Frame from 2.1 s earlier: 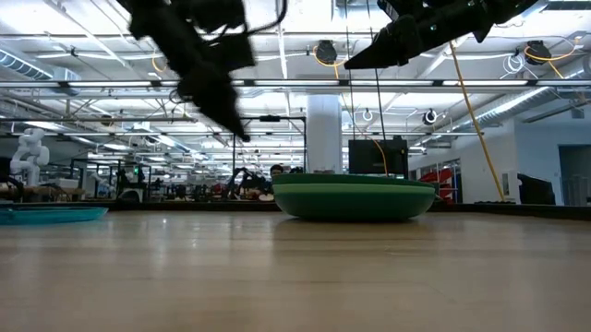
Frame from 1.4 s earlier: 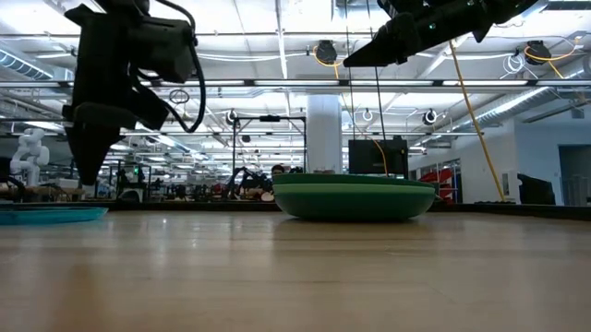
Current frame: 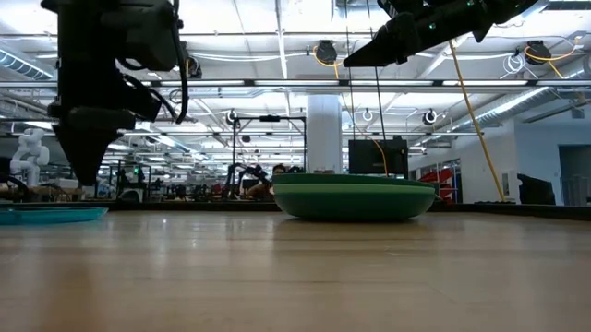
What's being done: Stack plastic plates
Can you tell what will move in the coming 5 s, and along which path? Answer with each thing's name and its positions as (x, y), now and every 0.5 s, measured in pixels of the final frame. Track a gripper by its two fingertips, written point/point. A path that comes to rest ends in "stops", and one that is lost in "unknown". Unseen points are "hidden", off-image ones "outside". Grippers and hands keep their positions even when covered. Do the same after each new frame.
translucent teal plastic plate: (50, 215) (54, 215) (55, 215) (62, 213) (98, 201) (173, 171) (265, 140) (306, 151) (329, 162) (334, 167) (337, 170)
robot's left gripper: (84, 181)/(89, 186) (70, 208)/(77, 213) (74, 218)/(81, 223) (81, 219)/(83, 221) (108, 205)/(108, 205) (168, 159)/(168, 159) (246, 144)/(246, 145) (277, 149)/(277, 149) (296, 167)/(296, 167) (304, 166)/(304, 166) (314, 159)/(311, 161)

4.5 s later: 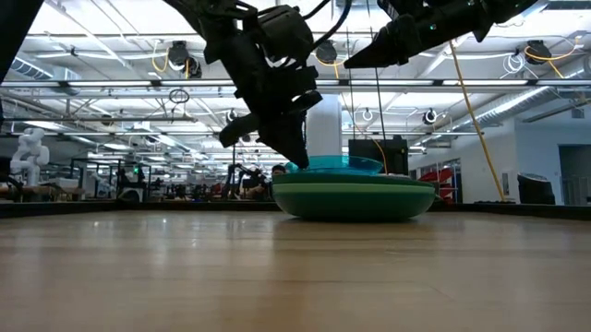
translucent teal plastic plate: (334, 167) (337, 170) (342, 173) (345, 175) (345, 175) (346, 176) (349, 178) hidden hidden hidden hidden
robot's left gripper: (304, 166)/(304, 166) (314, 159)/(311, 161) (311, 155)/(306, 159) (282, 100)/(279, 101) (240, 78)/(238, 78) (218, 68)/(217, 67) (209, 79)/(209, 79) (193, 87)/(191, 86) (143, 60)/(140, 57) (138, 64)/(134, 59) (146, 86)/(142, 81)
robot's right gripper: (345, 65)/(345, 66) (345, 65)/(345, 66) (345, 65)/(344, 66) (345, 66)/(345, 67) (329, 85)/(331, 86) (328, 161)/(328, 162) (349, 184)/(349, 184) (343, 148)/(343, 148) (387, 96)/(387, 96) (439, 69)/(439, 69) (451, 86)/(451, 86)

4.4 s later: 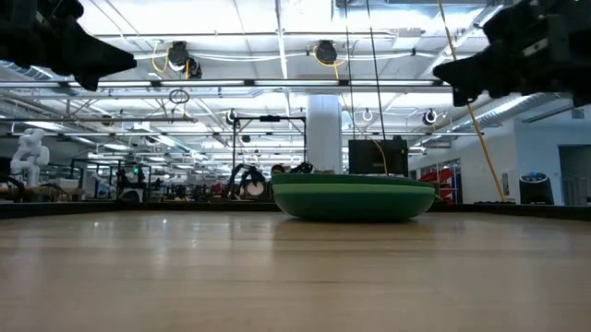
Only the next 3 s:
robot's left gripper: (136, 62)/(133, 57) (146, 84)/(141, 79) (147, 88)/(143, 84) stops
robot's right gripper: (431, 69)/(431, 69) (451, 80)/(451, 80) (449, 118)/(448, 118) stops

